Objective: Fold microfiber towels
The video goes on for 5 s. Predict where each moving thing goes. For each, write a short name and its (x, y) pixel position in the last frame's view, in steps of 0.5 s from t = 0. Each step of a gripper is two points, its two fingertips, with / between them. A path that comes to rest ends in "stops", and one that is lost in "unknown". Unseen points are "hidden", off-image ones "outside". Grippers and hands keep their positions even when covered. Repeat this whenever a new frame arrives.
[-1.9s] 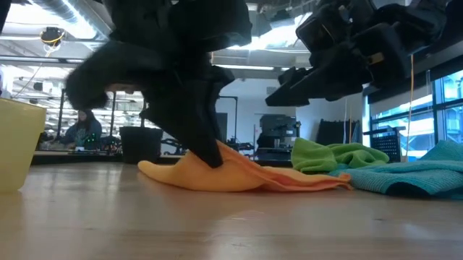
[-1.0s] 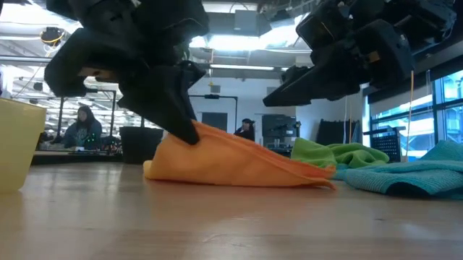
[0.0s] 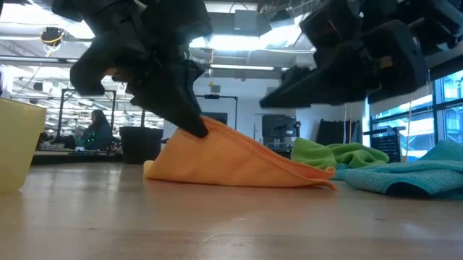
orange microfiber towel: (226, 158) (226, 158) (226, 157) (220, 157) (213, 157) (200, 151) (185, 144) (173, 127) (170, 131) (182, 143) (190, 153)
robot's left gripper: (205, 133)/(205, 133) (210, 132)/(210, 132) (209, 130)/(209, 130) (190, 126)/(190, 126) (170, 134)/(170, 134) (167, 135)/(167, 135) (145, 117)/(145, 117) (112, 96)/(112, 96) (131, 87)/(131, 87) (156, 115)/(156, 115) (160, 127)/(160, 127)
robot's right gripper: (281, 100)/(261, 105) (284, 130)/(269, 131) (269, 168)/(261, 161) (281, 189)/(271, 178) (285, 175)/(274, 165) (283, 173)/(282, 172) (238, 131)/(238, 131) (228, 123)/(227, 123) (225, 105)/(225, 105) (240, 138)/(240, 139) (243, 155)/(243, 155)

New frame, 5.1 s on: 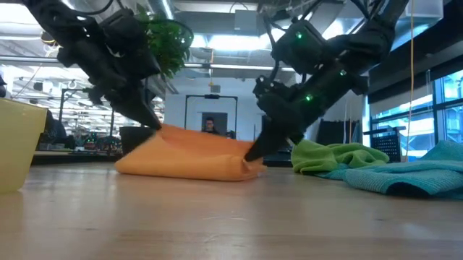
orange microfiber towel: (191, 155) (200, 165) stops
robot's left gripper: (160, 129)/(159, 130) (163, 129)/(161, 130) (172, 93)/(170, 92) (147, 24)/(142, 18) (132, 34)/(125, 27) (131, 37)/(124, 29) (129, 42)/(122, 34) (130, 40)/(122, 33) (128, 51)/(119, 44) (144, 68)/(137, 62) (165, 53)/(159, 48)
robot's right gripper: (247, 160)/(247, 160) (253, 163)/(254, 163) (257, 152)/(263, 151) (238, 87)/(242, 89) (223, 58)/(226, 63) (223, 67)/(226, 72) (222, 65)/(224, 69) (234, 66)/(232, 73) (250, 65)/(239, 74) (236, 132)/(233, 130) (240, 176)/(242, 162)

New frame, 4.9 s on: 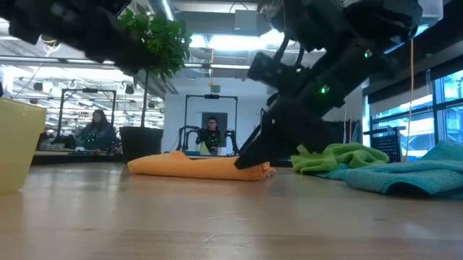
orange microfiber towel: (200, 167) (200, 167) (200, 166) (199, 164) (196, 159) (195, 153) (191, 145) (178, 133) (165, 121) (154, 112) hidden
robot's left gripper: (160, 61)/(154, 57) (166, 47)/(153, 39) (170, 42)/(152, 35) (184, 106)/(175, 107) (187, 131)/(176, 142) (166, 138)/(152, 154) (142, 151)/(126, 166) (136, 156)/(130, 160) (127, 129)/(127, 130) (97, 68)/(97, 68) outside
robot's right gripper: (238, 167)/(241, 155) (237, 181)/(242, 164) (242, 180)/(244, 167) (238, 174)/(239, 174) (226, 162)/(226, 162) (220, 129)/(220, 129) (221, 130)/(221, 130) (221, 131)/(222, 131) (217, 126)/(218, 126) (175, 52)/(175, 52) outside

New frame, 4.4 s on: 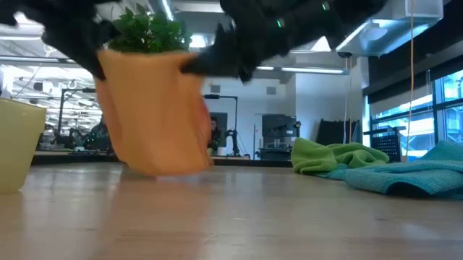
orange microfiber towel: (154, 112) hidden hidden hidden hidden hidden hidden hidden hidden (9, 111) (12, 117)
robot's left gripper: (106, 79)/(106, 79) outside outside outside outside outside outside outside outside outside outside
robot's right gripper: (183, 69)/(183, 69) (157, 2)/(157, 3) outside outside outside outside outside outside outside outside/(3, 83) outside

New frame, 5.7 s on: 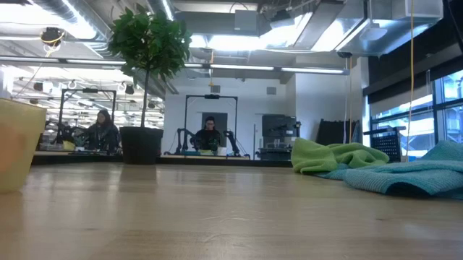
robot's left gripper: outside outside outside (8, 21)/(7, 20) outside outside (101, 2)/(101, 1) (141, 50)/(141, 50) (149, 54)/(149, 54) (125, 29)/(121, 26) (114, 17)/(106, 10)
robot's right gripper: outside outside outside outside outside outside/(241, 3) (224, 52)/(226, 60) (239, 91)/(243, 95) (266, 131)/(272, 136) (288, 145)/(295, 148) (310, 115)/(317, 116)

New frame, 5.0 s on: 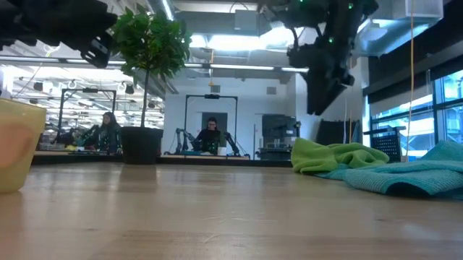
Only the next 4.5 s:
green microfiber towel: (336, 157) (336, 157) (336, 157) (336, 157) (335, 158) (333, 158) (327, 158) (323, 157) stops
robot's left gripper: (114, 17)/(106, 10) (114, 16)/(106, 9) (114, 17)/(106, 9) (113, 21)/(105, 13) (113, 24)/(105, 16) (117, 28)/(109, 20) (120, 30)/(113, 23) (121, 34)/(115, 27) (118, 11)/(111, 2) (119, 11)/(112, 3)
robot's right gripper: (310, 115)/(317, 116) (307, 135)/(316, 137) (299, 136)/(306, 139) (318, 144)/(325, 146) (317, 147)/(324, 150) (311, 155)/(316, 162) (274, 96)/(274, 107) (280, 85)/(280, 99) (336, 132)/(343, 137) (326, 140)/(333, 144)

